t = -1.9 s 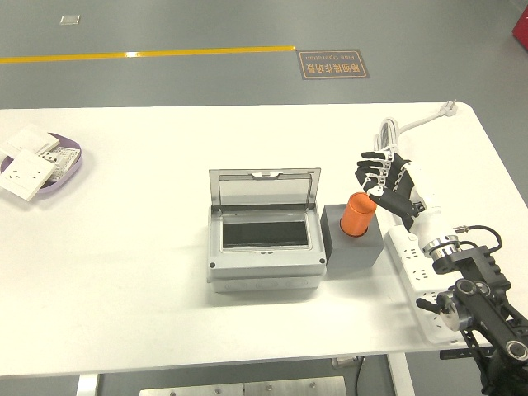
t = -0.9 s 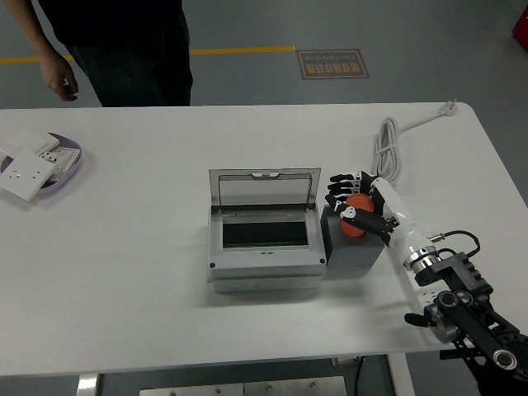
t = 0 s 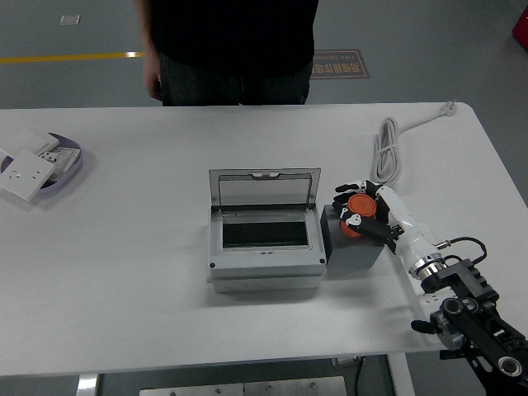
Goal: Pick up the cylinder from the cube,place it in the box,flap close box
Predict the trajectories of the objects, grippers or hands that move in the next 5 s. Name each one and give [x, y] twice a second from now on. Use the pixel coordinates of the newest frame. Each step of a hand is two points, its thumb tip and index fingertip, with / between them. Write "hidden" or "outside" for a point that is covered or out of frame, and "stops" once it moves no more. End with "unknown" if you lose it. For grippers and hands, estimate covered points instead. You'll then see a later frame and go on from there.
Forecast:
orange cylinder: [358, 215] [358, 215] [365, 209] [371, 176] [343, 181] [327, 185] [319, 190] [302, 195] [289, 205] [287, 210] [288, 209]
light gray box: [266, 243] [266, 243] [266, 243] [266, 233] [267, 229] stops
transparent box lid: [264, 189] [264, 189] [264, 189] [263, 179] [261, 175] [260, 172] [261, 173] stops
black and white robot hand: [342, 212]/[336, 190] [342, 212]/[336, 190] [351, 203]/[345, 187] [356, 171]/[347, 155] [317, 177]/[310, 166] [295, 182]/[288, 173] [288, 187]/[280, 180] [270, 193]/[261, 187] [257, 203]/[248, 196] [255, 212]/[248, 205] [256, 216]/[247, 204]
human hand on the left: [159, 92]/[162, 99] [194, 116]/[195, 122] [234, 173]/[207, 217] [234, 163]/[207, 210] [232, 157]/[206, 198] [231, 154]/[206, 192] [232, 154]/[207, 193] stops
human hand on the right: outside outside [280, 171]/[318, 202] [285, 162]/[317, 196] [278, 154]/[305, 174] [275, 149]/[304, 165] [277, 150]/[315, 174] [280, 151]/[318, 177] stops

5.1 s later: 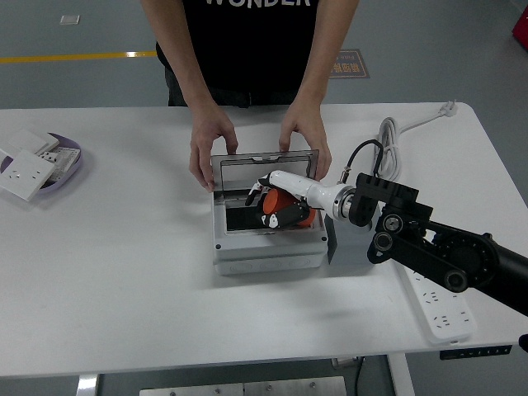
transparent box lid: [265, 173] [265, 172] [265, 172] [265, 173] [265, 174] [265, 176] [268, 198] [273, 213] stops
black and white robot hand: [257, 217]/[247, 204] [257, 210]/[249, 190] [255, 192]/[246, 171] [273, 161]/[265, 142] [277, 144]/[271, 127] [272, 162]/[266, 145] [266, 185]/[259, 166] [266, 191]/[259, 172] [315, 162]/[303, 137] [375, 137]/[365, 109] [395, 160]/[390, 133]
human hand on the left: [231, 153]/[211, 191] [231, 153]/[212, 191] [231, 153]/[212, 191] [231, 153]/[212, 191] [232, 155]/[212, 191] [232, 157]/[212, 191] [236, 165]/[213, 203] [201, 139]/[172, 168] [39, 44]/[16, 70] outside outside
human hand on the right: [284, 151]/[318, 180] [282, 150]/[318, 179] [282, 148]/[318, 181] [283, 150]/[317, 183] [284, 153]/[317, 183] [286, 153]/[316, 183] [292, 154]/[321, 192] [294, 147]/[329, 163] [124, 84]/[126, 99] outside outside

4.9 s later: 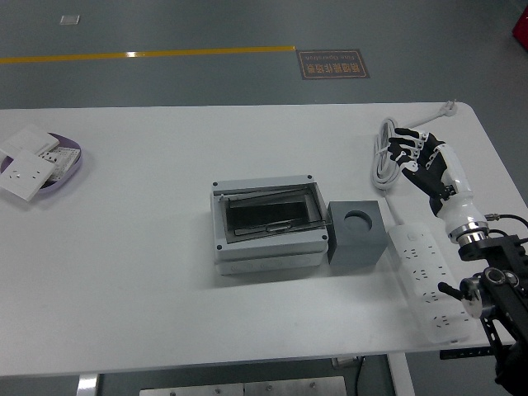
black and white robot hand: [398, 158]/[394, 130] [379, 167]/[375, 141] [377, 166]/[374, 143] [380, 162]/[377, 141] [380, 153]/[376, 134] [397, 113]/[394, 98] [394, 103]/[392, 91] [369, 98]/[365, 85] [358, 101]/[354, 88] [365, 128]/[360, 112] [377, 172]/[375, 154]

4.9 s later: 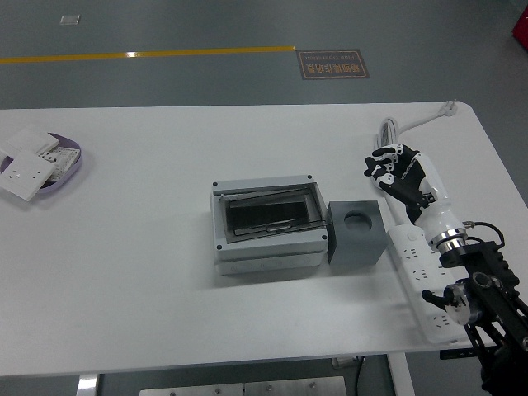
black and white robot hand: [375, 172]/[372, 153] [387, 172]/[384, 154] [393, 168]/[391, 149] [394, 164]/[391, 144] [385, 166]/[383, 146] [382, 161]/[379, 141] [380, 161]/[377, 135] [383, 163]/[379, 137] [387, 164]/[383, 138] [392, 163]/[388, 138] [380, 157]/[375, 133]

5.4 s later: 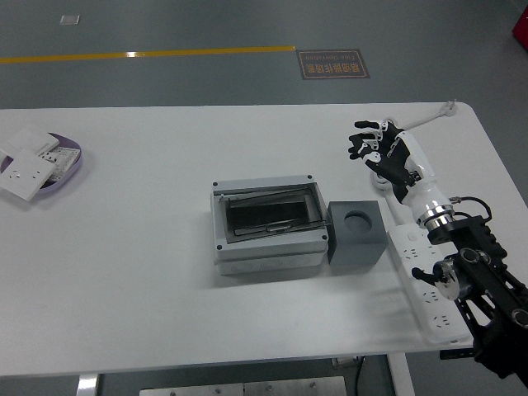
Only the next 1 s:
black and white robot hand: [362, 149]/[355, 125] [365, 144]/[358, 118] [372, 140]/[366, 115]

